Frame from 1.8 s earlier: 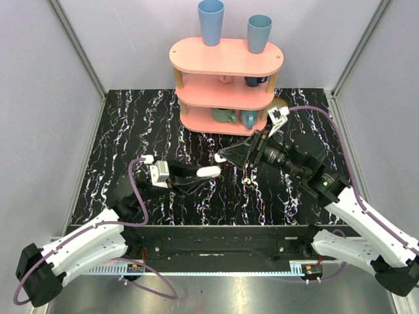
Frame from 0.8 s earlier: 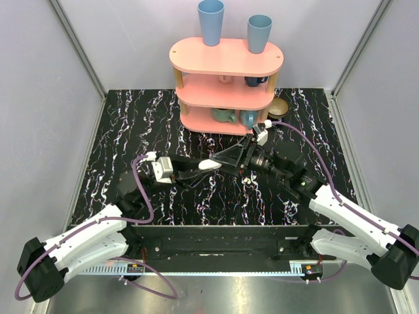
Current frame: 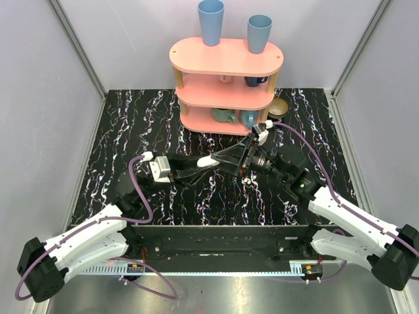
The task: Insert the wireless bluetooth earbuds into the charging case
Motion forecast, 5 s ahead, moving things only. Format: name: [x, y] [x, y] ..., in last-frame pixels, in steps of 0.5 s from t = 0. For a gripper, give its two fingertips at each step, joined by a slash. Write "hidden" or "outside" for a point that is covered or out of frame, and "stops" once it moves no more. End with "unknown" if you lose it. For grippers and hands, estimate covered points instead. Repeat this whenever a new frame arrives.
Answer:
right gripper: [211, 156]/[217, 166] [211, 156]/[217, 165] [213, 156]/[217, 165] [213, 156]/[217, 165] [212, 156]/[216, 164] [212, 156]/[216, 164] [212, 157]/[216, 164] [213, 157]/[217, 165] [217, 158]/[219, 163] stops

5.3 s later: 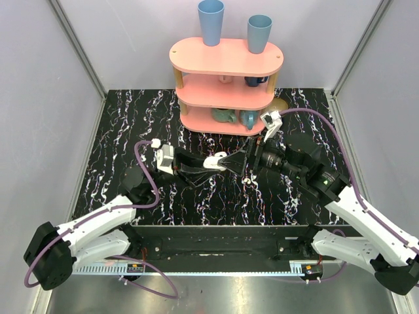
white charging case: [215, 164] [214, 163] [211, 162] [202, 162] stops
left gripper: [214, 162]/[219, 171] [213, 162]/[218, 171] [210, 162]/[215, 170] [202, 163]/[207, 171] stops
right gripper: [218, 161]/[219, 164] [217, 157]/[219, 160] [218, 152]/[221, 156] [243, 162]/[246, 165] [255, 172]/[259, 176] [250, 176]/[255, 180] [248, 177]/[253, 181] [247, 178]/[252, 181] [247, 179]/[251, 181] [245, 179]/[249, 182] [243, 178]/[246, 181]

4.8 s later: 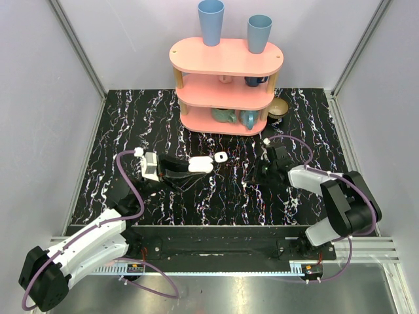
white charging case: [201, 165] [203, 166] [208, 169] [212, 173] [212, 175] [213, 176] [214, 177] [213, 177] [212, 177] [212, 175] [210, 171]
white earbud: [244, 183] [242, 173] [241, 163] [240, 169] [232, 173] [224, 177] [220, 179] [220, 179] [219, 180] [218, 179] [216, 177]
left gripper: [201, 166]/[206, 173] [203, 167]/[208, 174] [208, 170]/[211, 178] [211, 174]/[214, 183] [212, 176]/[214, 185] [213, 178]/[215, 186] [213, 179]/[215, 188] [212, 178]/[215, 187] [212, 178]/[215, 187] [211, 176]/[214, 185] [210, 172]/[213, 181]
right gripper: [244, 180]/[247, 183] [242, 169]/[244, 172] [242, 160]/[243, 164] [240, 166]/[242, 170] [232, 170]/[233, 174] [224, 174]/[225, 178] [219, 176]/[220, 179] [219, 177]/[220, 180] [219, 177]/[219, 180] [218, 176]/[218, 182] [220, 170]/[218, 182]

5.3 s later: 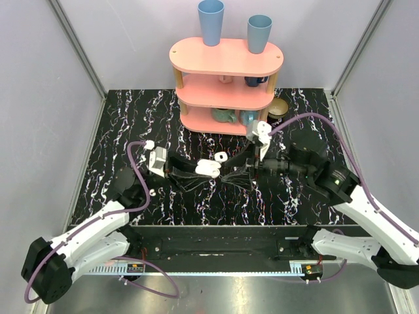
white charging case: [208, 168] [190, 160] [172, 147] [149, 136] [128, 129] stops
left gripper: [208, 169]/[211, 177] [191, 161]/[196, 168] [173, 148]/[178, 155] [151, 138]/[156, 143] [131, 131]/[137, 135] stops
right gripper: [223, 164]/[221, 179] [232, 154]/[245, 174] [209, 173]/[218, 184] [182, 182]/[190, 195] [157, 188]/[164, 202] [147, 189]/[155, 204] [147, 190]/[156, 206] [146, 191]/[155, 207] [145, 191]/[154, 206] [141, 188]/[151, 204] [142, 187]/[151, 201]

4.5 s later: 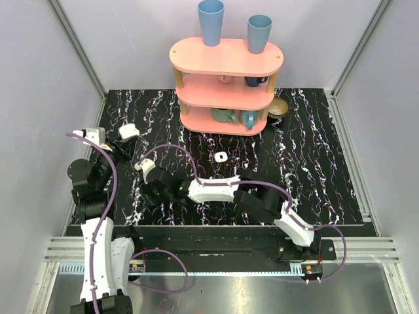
white charging case: [129, 132] [129, 132] [129, 132] [129, 132] [129, 132] [130, 132] [134, 132] [154, 145] [164, 145] [171, 143] [174, 142]
white earbud: hidden hidden hidden hidden hidden hidden hidden [201, 151] [195, 147] [189, 146] [182, 148]
left gripper: [132, 133]/[137, 137] [132, 133]/[137, 137] [132, 133]/[137, 137] [132, 133]/[137, 137] [133, 133]/[138, 137] [133, 133]/[138, 137] [137, 134]/[143, 137] [156, 147]/[161, 151] [165, 147]/[171, 151] [172, 145]/[178, 150] [174, 145]/[179, 150]
right gripper: [141, 188]/[151, 204] [142, 187]/[151, 201] [144, 187]/[153, 199] [145, 188]/[154, 199] [148, 189]/[155, 198] [150, 190]/[155, 196] [180, 171]/[184, 175] [201, 149]/[203, 153] [195, 144]/[197, 148] [189, 142]/[191, 146] [182, 145]/[184, 148]

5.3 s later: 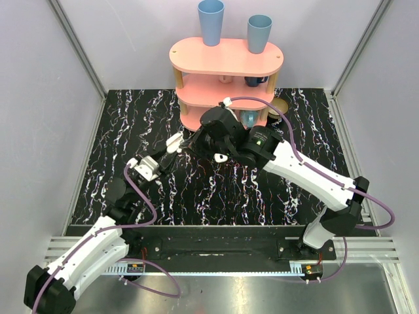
white charging case: [175, 143] [177, 144] [178, 144] [178, 144] [179, 144] [179, 143] [180, 142] [180, 142] [178, 145] [180, 151] [185, 156]
left gripper: [174, 146]/[178, 152] [174, 147]/[180, 153] [175, 147]/[181, 153] [175, 147]/[181, 152] [176, 146]/[182, 152] [177, 146]/[183, 151] [178, 145]/[184, 150] [179, 144]/[186, 149] [179, 147]/[185, 151] [182, 152]/[187, 158] [186, 157]/[191, 164]
right gripper: [179, 146]/[181, 149] [178, 145]/[180, 148] [178, 145]/[180, 148] [179, 145]/[181, 148] [179, 145]/[181, 148] [179, 145]/[182, 148] [182, 144]/[185, 148] [190, 143]/[193, 147] [195, 146]/[198, 151] [199, 151]/[203, 155] [202, 146]/[205, 151]

